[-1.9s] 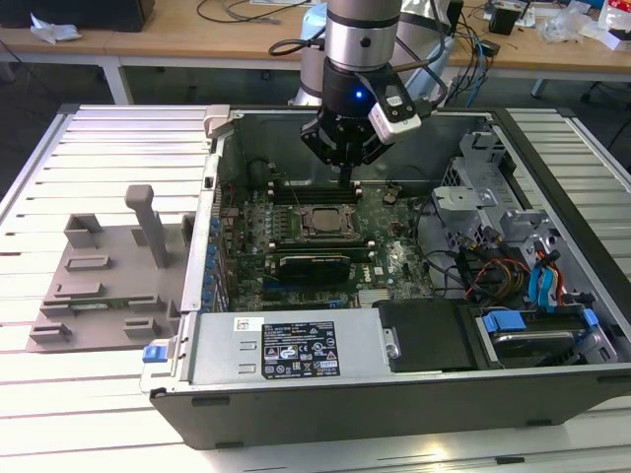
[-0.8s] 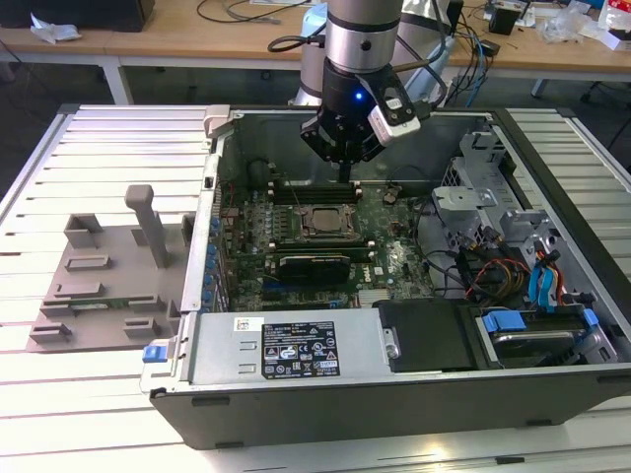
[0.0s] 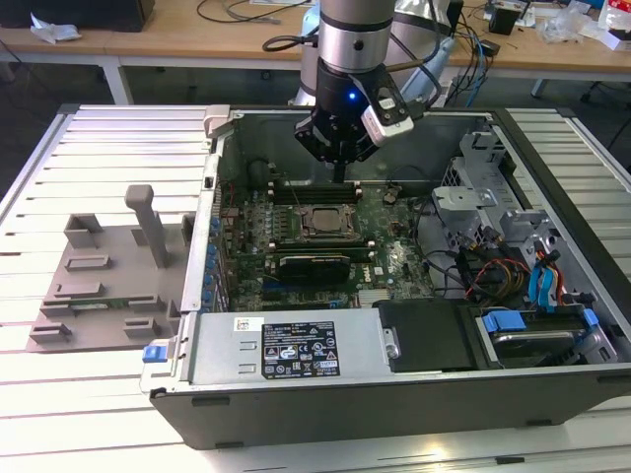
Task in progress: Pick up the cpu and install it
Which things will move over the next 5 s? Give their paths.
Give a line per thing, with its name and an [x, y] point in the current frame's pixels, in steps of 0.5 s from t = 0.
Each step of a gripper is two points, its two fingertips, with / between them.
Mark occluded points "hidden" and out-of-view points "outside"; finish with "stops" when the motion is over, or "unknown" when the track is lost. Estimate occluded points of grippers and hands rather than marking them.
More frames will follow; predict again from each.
gripper: [340, 180]/[339, 180] [333, 180]/[333, 180] [325, 181]/[325, 181] [318, 181]/[318, 181] [308, 181]/[308, 181] [300, 181]/[300, 181] [293, 181]/[292, 181] [286, 181]/[285, 181] [280, 181]/[279, 181] [271, 181]/[271, 181] [270, 180]/[269, 180]

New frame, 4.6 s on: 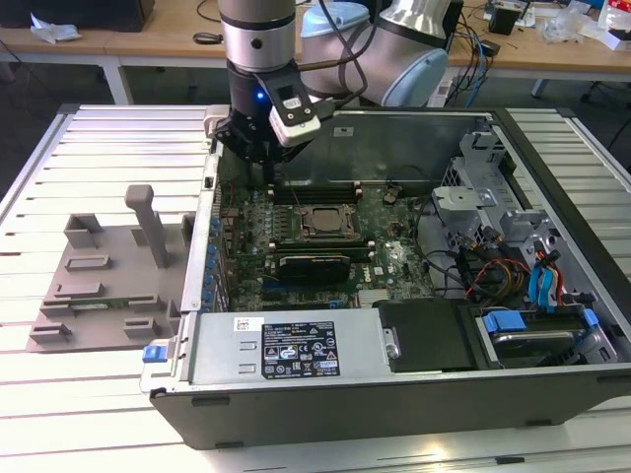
metal CPU socket lever: [295, 194] [295, 194] [295, 194] [295, 194] [296, 193] [297, 193] [299, 192] [306, 194] [313, 196] [320, 197] [320, 197]
gripper: [270, 181]/[270, 181] [271, 181]/[271, 181] [273, 178]/[273, 178] [279, 177]/[279, 177] [283, 178]/[283, 178] [287, 178]/[286, 178] [290, 178]/[290, 178] [294, 178]/[293, 178] [297, 178]/[296, 178] stops

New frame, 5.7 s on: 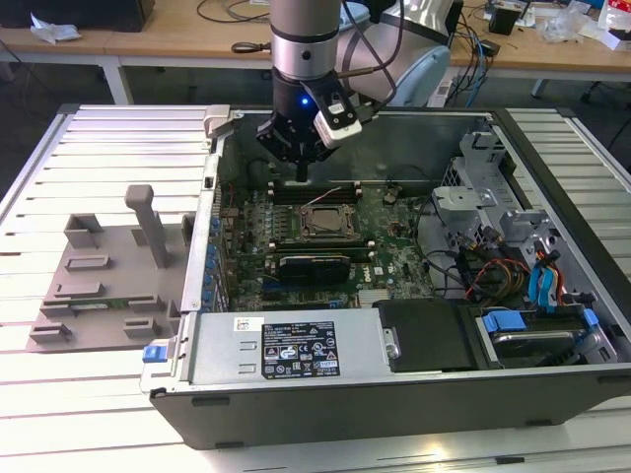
gripper: [302, 179]/[301, 179] [302, 178]/[301, 178] [302, 177]/[301, 177] [309, 183]/[309, 183] [313, 189]/[313, 189] [314, 192]/[314, 192] [322, 195]/[321, 195] [329, 198]/[328, 198] [331, 201]/[331, 201] stops

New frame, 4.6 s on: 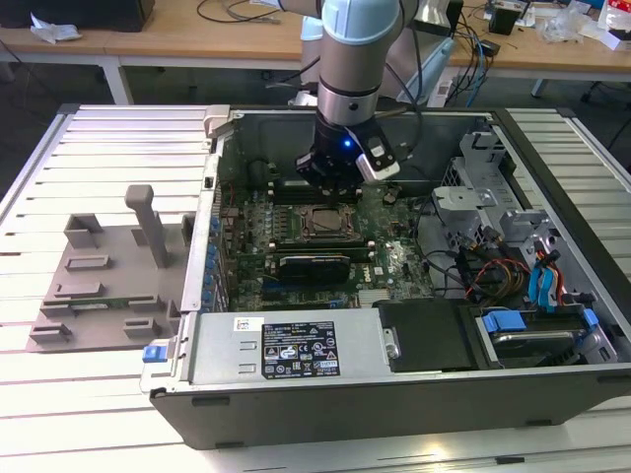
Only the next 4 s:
gripper: [332, 203]/[332, 203] [334, 205]/[333, 205] [335, 206]/[334, 206] [335, 205]/[335, 205] [335, 203]/[335, 203] [337, 207]/[336, 207] [338, 216]/[338, 216] [339, 213]/[339, 213] [340, 210]/[339, 210]

